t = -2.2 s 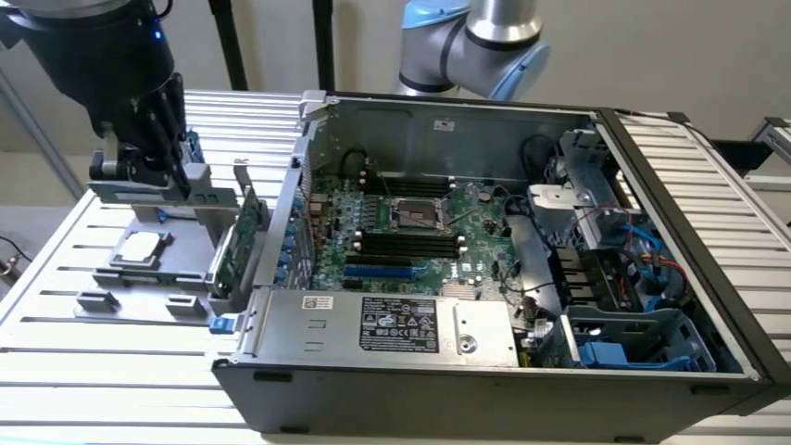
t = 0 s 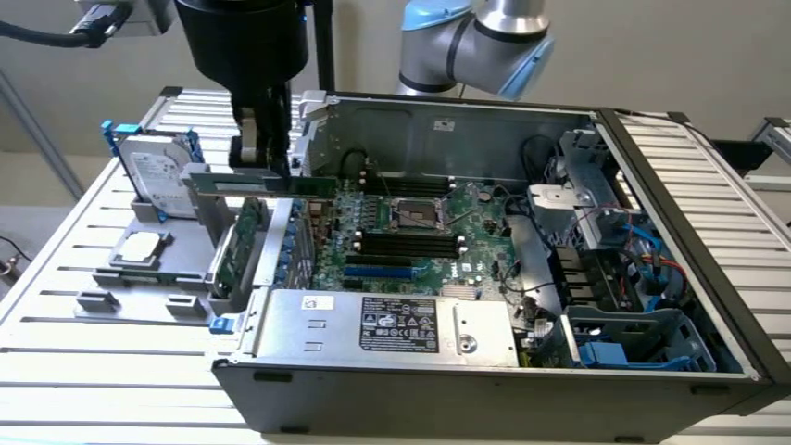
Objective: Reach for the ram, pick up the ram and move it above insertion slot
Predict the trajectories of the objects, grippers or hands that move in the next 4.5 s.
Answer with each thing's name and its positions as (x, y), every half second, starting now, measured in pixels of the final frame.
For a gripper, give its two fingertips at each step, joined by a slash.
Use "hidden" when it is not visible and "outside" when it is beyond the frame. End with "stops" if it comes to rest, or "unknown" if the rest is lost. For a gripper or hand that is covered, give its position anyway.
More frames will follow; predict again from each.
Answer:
green RAM stick: (265, 187) (287, 185) (310, 183) (327, 178) (342, 172) (356, 164) (370, 157) (382, 152) (399, 148) (409, 146)
gripper: (282, 184)/(281, 187) (305, 183)/(305, 186) (327, 182)/(326, 185) (345, 179)/(345, 181) (359, 172)/(359, 175) (372, 165)/(372, 167) (384, 158)/(384, 160) (397, 152)/(397, 154) (412, 147)/(412, 150) (427, 145)/(428, 148)

